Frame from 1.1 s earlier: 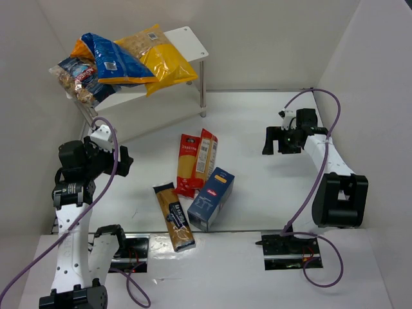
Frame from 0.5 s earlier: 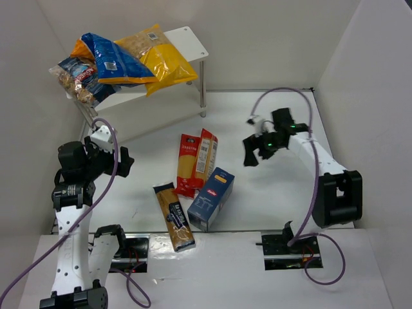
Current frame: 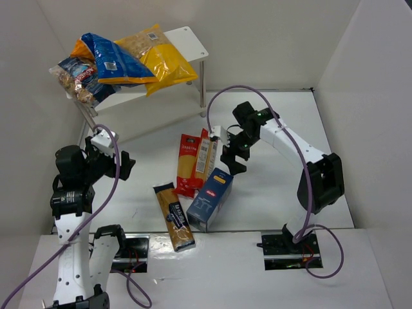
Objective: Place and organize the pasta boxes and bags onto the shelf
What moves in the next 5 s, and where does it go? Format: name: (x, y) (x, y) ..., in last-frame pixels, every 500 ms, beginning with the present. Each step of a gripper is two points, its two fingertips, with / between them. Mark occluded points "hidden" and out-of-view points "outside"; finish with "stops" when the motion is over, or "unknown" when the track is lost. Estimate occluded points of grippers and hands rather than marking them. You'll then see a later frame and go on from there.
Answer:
blue pasta box: (210, 200) (210, 200) (209, 200) (210, 201) (212, 203) (212, 202) (215, 190) (214, 175) (207, 159) (201, 148) (194, 137)
red spaghetti bag: (187, 165) (187, 165) (187, 165) (187, 165) (187, 165) (187, 165) (187, 162) (186, 158) stops
robot's right gripper: (231, 175)/(232, 157) (231, 185)/(225, 164) (225, 198)/(216, 178) (211, 215)/(199, 195) (211, 217)/(199, 199) (210, 214)/(200, 195) (208, 200)/(205, 183) (205, 185)/(206, 169) (197, 161)/(203, 143) (183, 157)/(190, 138) (184, 140)/(191, 125)

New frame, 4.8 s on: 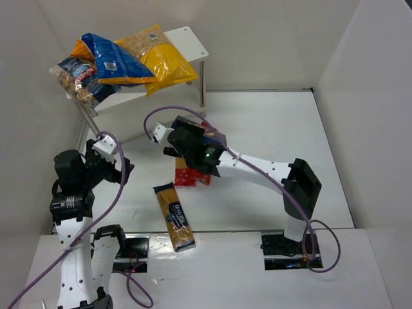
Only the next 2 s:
blue pasta box: (198, 140) (191, 135) (186, 128) (181, 122) (178, 118)
robot's right gripper: (185, 143)/(192, 126) (179, 138)/(186, 123) (171, 125)/(178, 112) (170, 124)/(176, 111) (164, 111)/(171, 99)

